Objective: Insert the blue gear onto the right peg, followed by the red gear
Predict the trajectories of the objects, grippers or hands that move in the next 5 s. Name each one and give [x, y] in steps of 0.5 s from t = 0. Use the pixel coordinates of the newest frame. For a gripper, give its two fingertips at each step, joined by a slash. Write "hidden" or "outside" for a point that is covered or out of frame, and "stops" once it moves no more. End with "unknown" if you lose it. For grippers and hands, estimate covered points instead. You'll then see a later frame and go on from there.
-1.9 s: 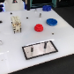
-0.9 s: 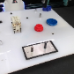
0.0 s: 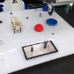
blue gear: [52, 22] [52, 22] [52, 22] [53, 22] [54, 21] [55, 19] [56, 17] [56, 18] [55, 23] [54, 32] [51, 39]
robot gripper: [51, 15]/[67, 13] [48, 23]/[63, 20] [46, 25]/[61, 23] [47, 25]/[60, 23] [49, 24]/[60, 22] [50, 22]/[62, 20] [50, 21]/[63, 19] [49, 22]/[63, 20] [48, 27]/[64, 24] [46, 37]/[63, 34] [43, 44]/[60, 41]

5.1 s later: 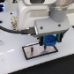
blue gear: [50, 40] [48, 42] [48, 41] [48, 40] [48, 42] [47, 41] [46, 42] [46, 42] [47, 40] [46, 42] [47, 42]
robot gripper: [42, 45]/[59, 42] [40, 47]/[57, 44] [40, 46]/[58, 43] [40, 46]/[58, 43] [40, 47]/[57, 44] [39, 46]/[56, 43] [37, 47]/[55, 44] [38, 47]/[55, 44] [39, 46]/[56, 42] [38, 47]/[55, 44] [39, 47]/[56, 44]

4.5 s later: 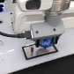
blue gear: [46, 42] [47, 42] [47, 41] [48, 41] [48, 41] [48, 41] [48, 42] [47, 42] stops
robot gripper: [38, 47]/[55, 44] [39, 47]/[56, 44] [39, 47]/[56, 43] [40, 46]/[57, 43] [40, 46]/[57, 43] [40, 46]/[57, 43] [39, 47]/[56, 44] [39, 48]/[56, 44] stops

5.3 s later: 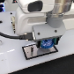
blue gear: [47, 43] [46, 48] [46, 47] stops
red gear: hidden hidden hidden hidden hidden [39, 28] [39, 28] [39, 28] [39, 28] [39, 28] [40, 27]
robot gripper: [39, 48]/[56, 45] [38, 53]/[55, 49] [36, 53]/[58, 49] [38, 45]/[61, 40] [36, 37]/[58, 33] [34, 29]/[54, 26] [32, 27]/[50, 24] [30, 30]/[48, 26] [30, 31]/[48, 28] [33, 31]/[46, 29] [35, 30]/[45, 28]

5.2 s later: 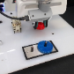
red gear: [41, 26] [42, 24] [44, 24] [48, 29] [49, 36] [49, 41] [49, 40] [48, 39] [47, 40] stops
robot gripper: [36, 29]/[46, 27] [37, 27]/[48, 24] [39, 27]/[50, 25] [41, 33]/[54, 31] [42, 40]/[55, 38] [42, 45]/[56, 42] [42, 44]/[55, 41] [42, 43]/[55, 40] [41, 44]/[54, 42] [40, 44]/[54, 42] [41, 44]/[54, 42]

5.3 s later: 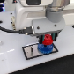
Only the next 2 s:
red gear: [48, 40] [47, 41] [46, 44] [46, 45] [46, 45]
robot gripper: [41, 44]/[54, 41] [40, 44]/[54, 42] [40, 47]/[53, 45] [38, 48]/[54, 45] [37, 48]/[56, 45]

